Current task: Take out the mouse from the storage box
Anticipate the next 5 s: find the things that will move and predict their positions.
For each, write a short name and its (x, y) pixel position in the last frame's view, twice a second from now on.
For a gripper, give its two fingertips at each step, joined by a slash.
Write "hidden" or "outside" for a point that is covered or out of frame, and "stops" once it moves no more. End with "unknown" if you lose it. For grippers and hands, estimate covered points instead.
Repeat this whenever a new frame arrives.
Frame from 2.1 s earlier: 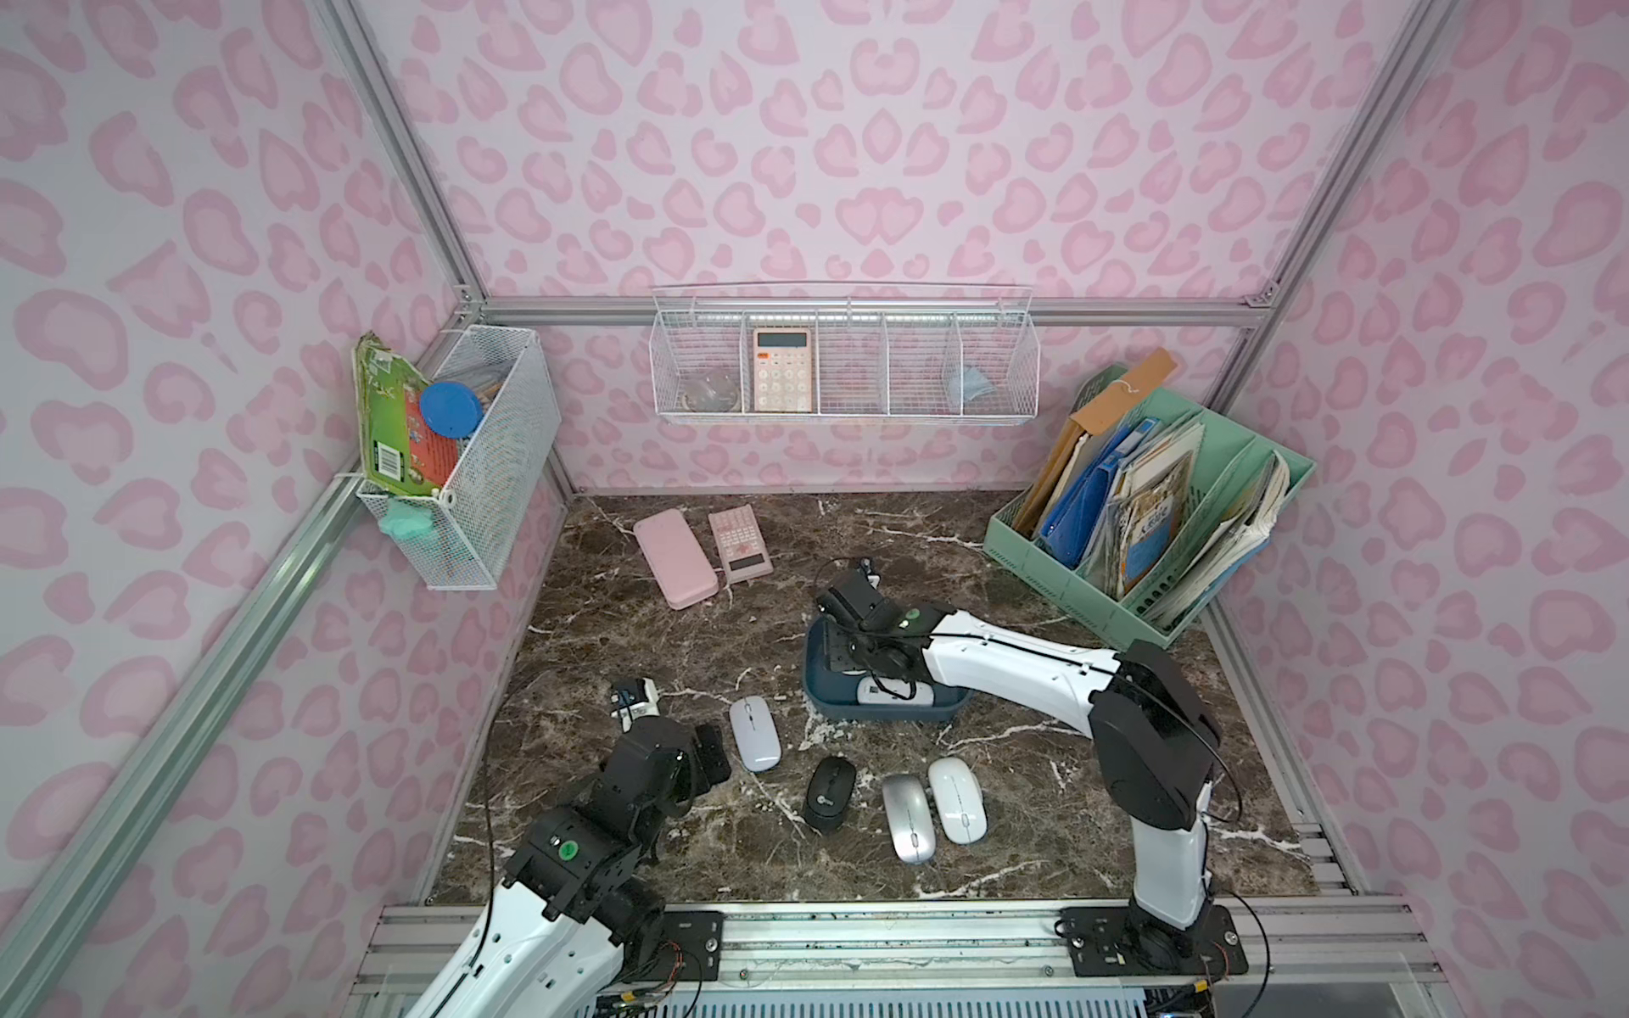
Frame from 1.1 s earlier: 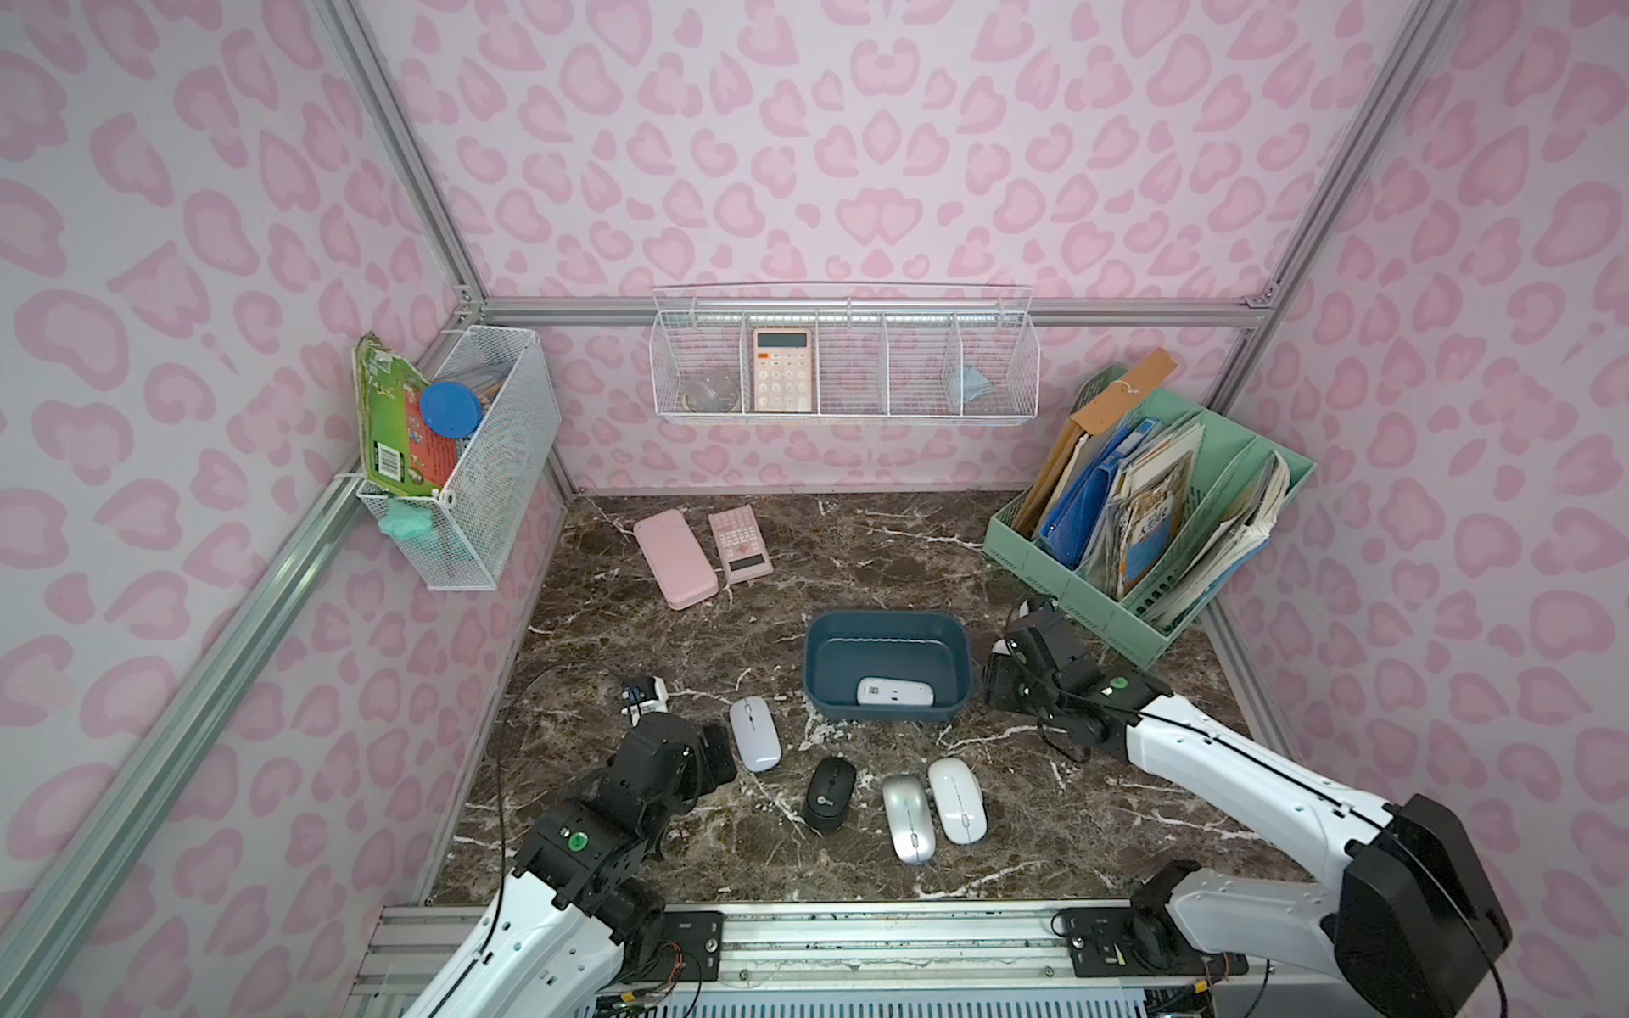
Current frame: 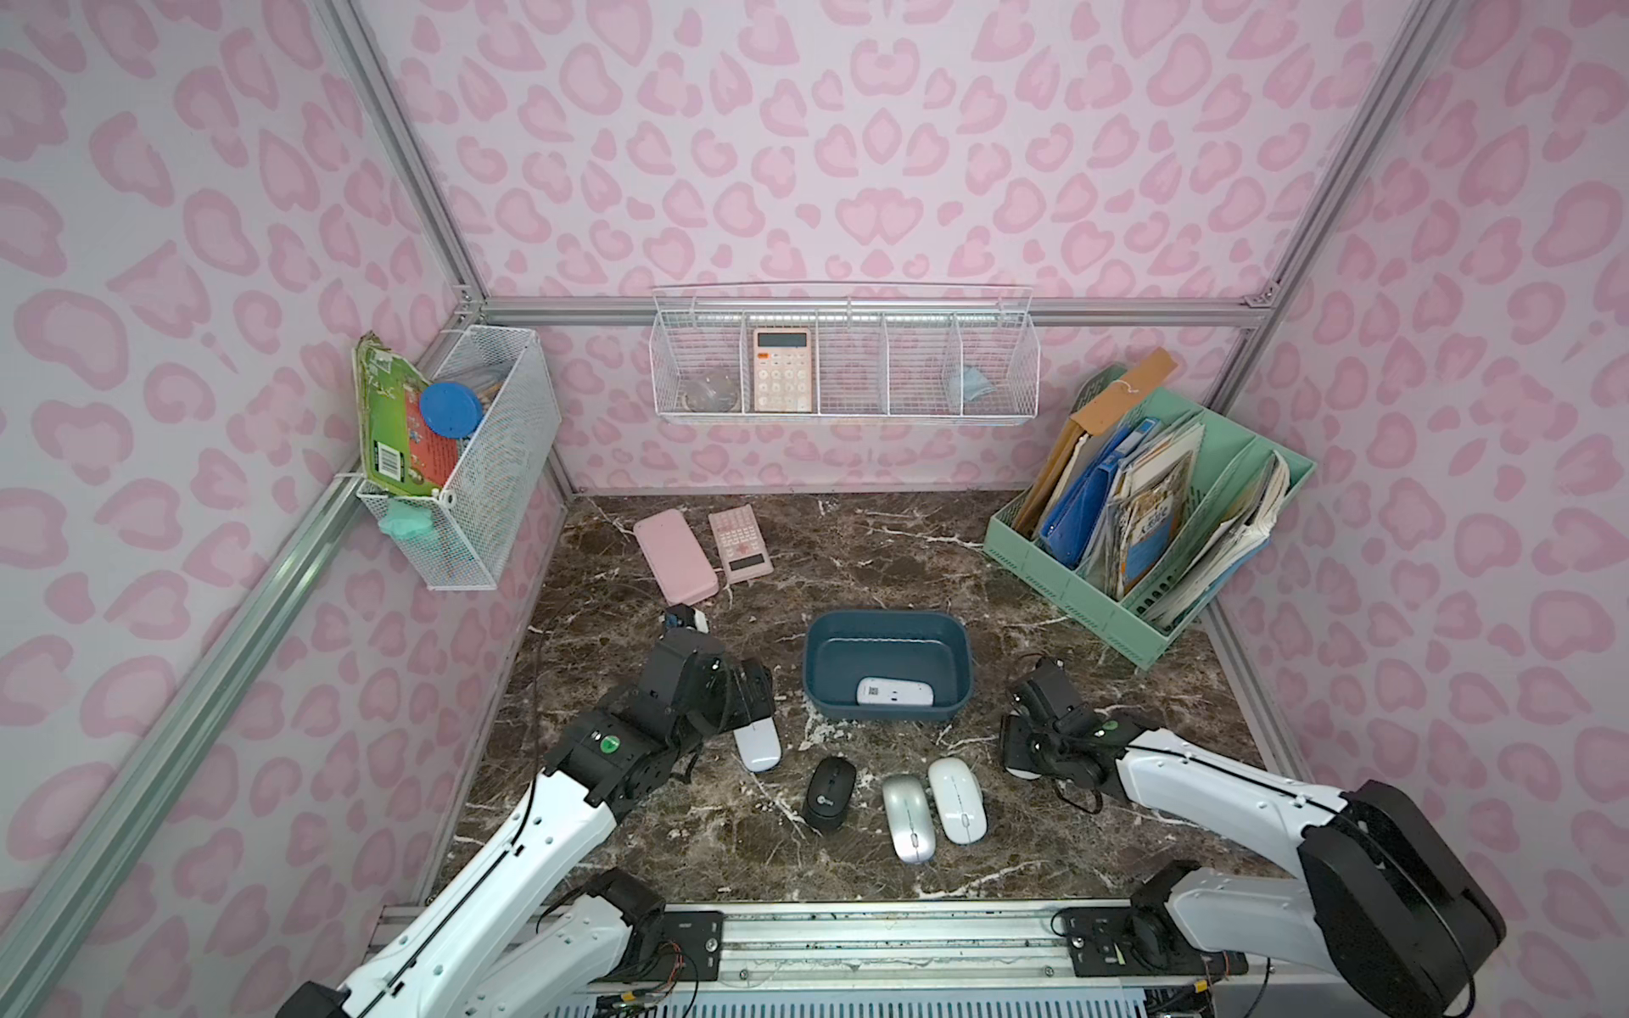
left gripper: (753, 664)/(769, 710) (810, 650)/(827, 685) (858, 643)/(873, 669) (869, 664)/(872, 692) (873, 663)/(867, 693) (883, 659)/(872, 688) (901, 668)/(887, 697) (906, 670)/(890, 698) (909, 672)/(893, 700) (888, 649)/(868, 674) (920, 652)/(902, 680)

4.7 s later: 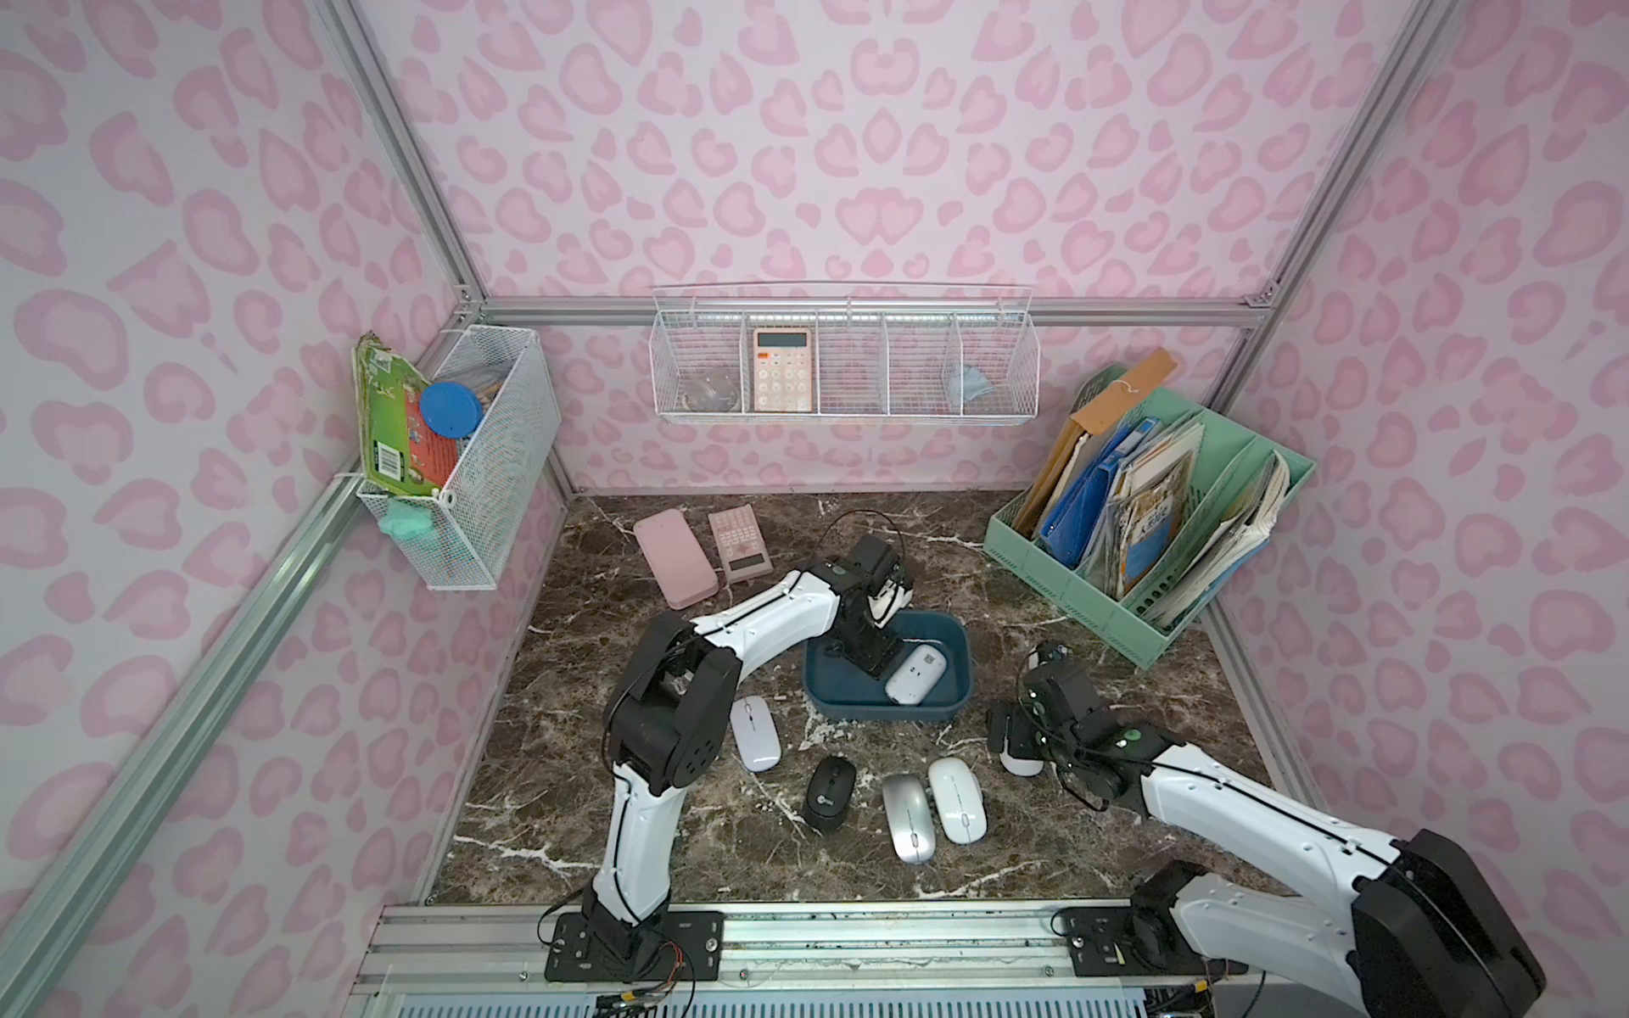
slim silver-pink mouse with white underside: (916, 672) (916, 674) (924, 669) (924, 662) (925, 657) (922, 662) (919, 664) (924, 667) (942, 672) (951, 677) (960, 680)
left gripper: (899, 649)/(881, 677) (934, 654)/(916, 682) (942, 659)/(924, 687) (925, 649)/(915, 681) (913, 642)/(910, 677) (930, 641)/(923, 669) (934, 646)/(924, 674) (924, 649)/(921, 680) (934, 654)/(932, 682) (944, 657)/(943, 685) (949, 657)/(952, 685)

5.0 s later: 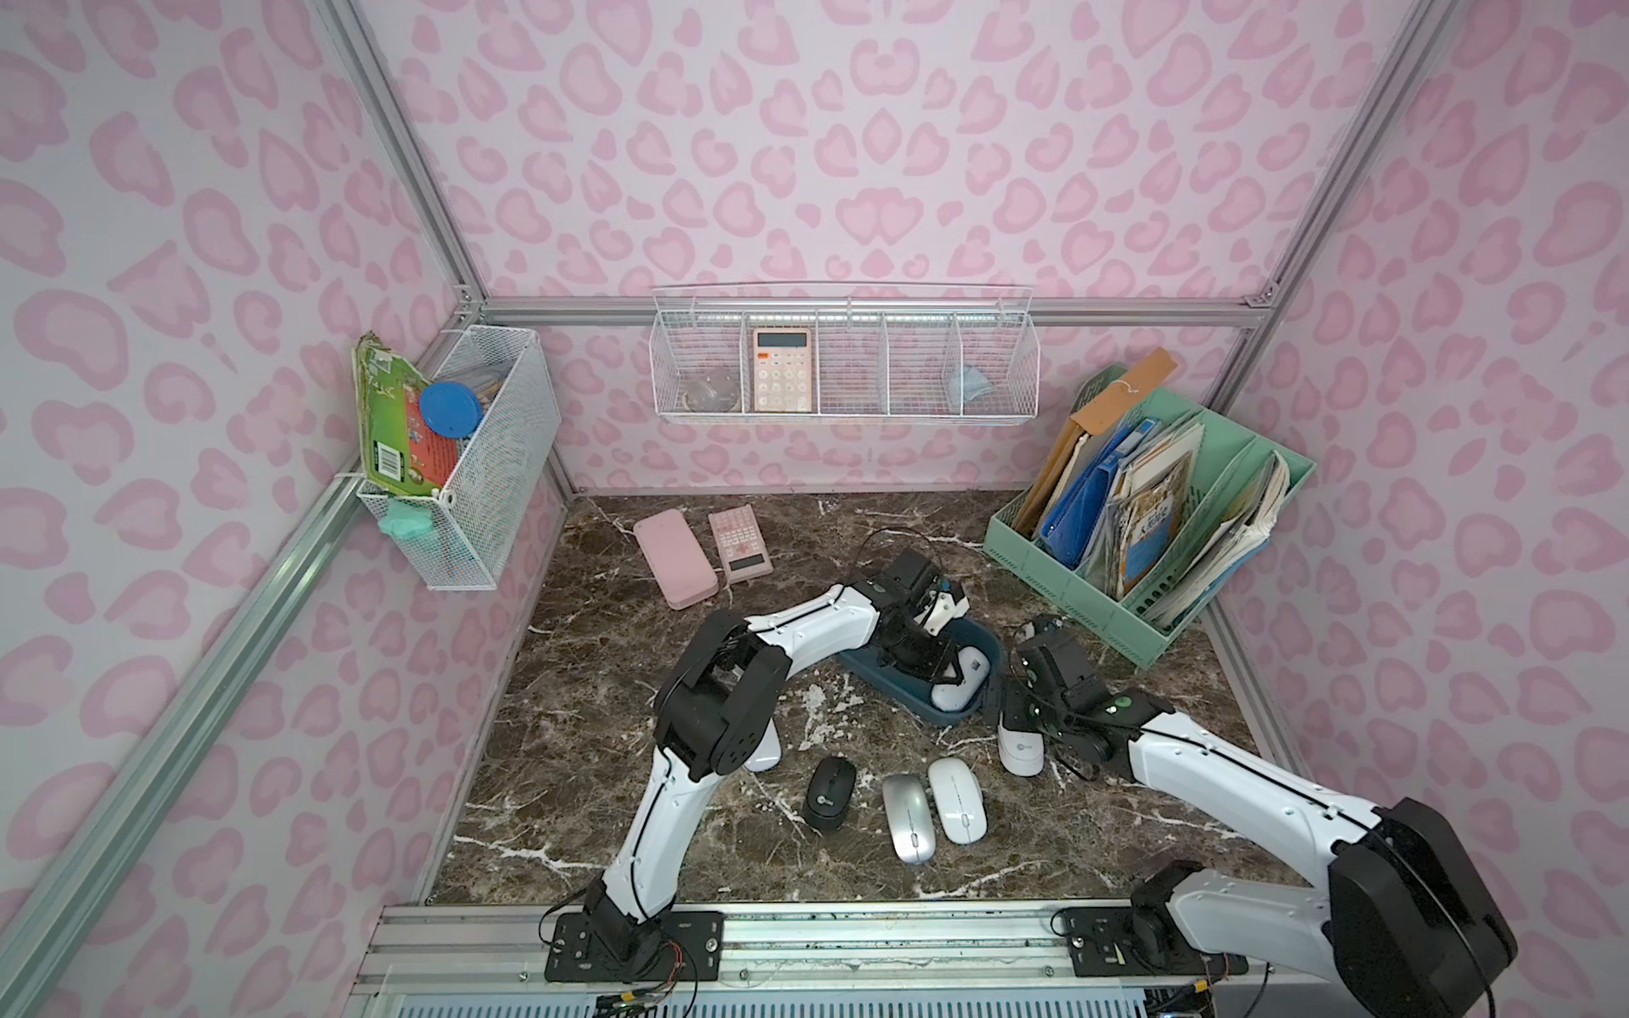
slim silver-pink mouse with white underside: (960, 680) (947, 672) (921, 652) (869, 647) (818, 640) (784, 638) stops
left gripper: (949, 657)/(952, 685) (932, 649)/(939, 677) (904, 636)/(924, 664) (854, 640)/(880, 665) (801, 644)/(828, 660) (766, 644)/(799, 652) (766, 646)/(804, 649) (769, 644)/(811, 651) (766, 644)/(802, 649) (666, 668)/(711, 673) (588, 702)/(639, 702)
right gripper: (1003, 702)/(1036, 710) (1003, 700)/(1036, 708) (1003, 700)/(1036, 708) (1002, 697)/(1036, 705) (1001, 696)/(1036, 703) (1000, 695)/(1036, 702) (1005, 695)/(1038, 702) (1005, 695)/(1038, 702) (1010, 677)/(1044, 685) (1026, 653)/(1055, 677) (1051, 647)/(1079, 681)

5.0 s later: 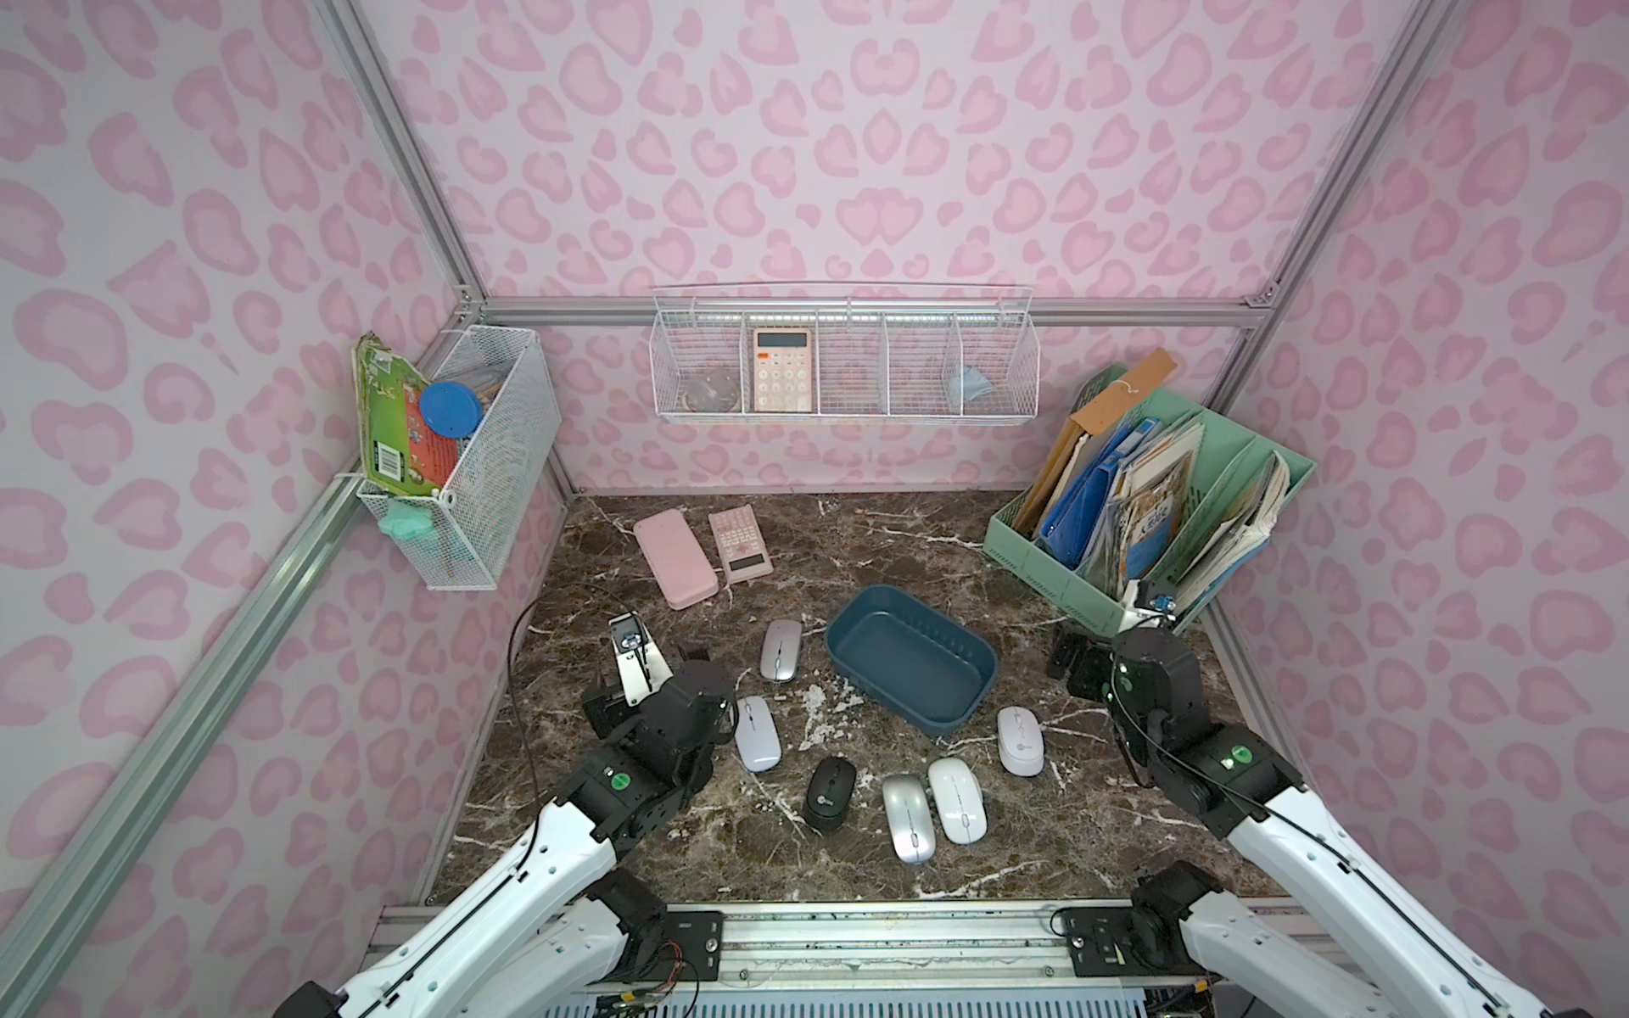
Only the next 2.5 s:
left gripper: (585, 705)/(636, 705) (599, 685)/(697, 685) (587, 666)/(686, 643) (575, 654)/(672, 631) stops
right gripper: (1054, 649)/(1082, 682) (1054, 636)/(1082, 680) (1069, 640)/(1181, 652) (1070, 658)/(1177, 661) (1090, 643)/(1194, 656) (1095, 639)/(1196, 652)

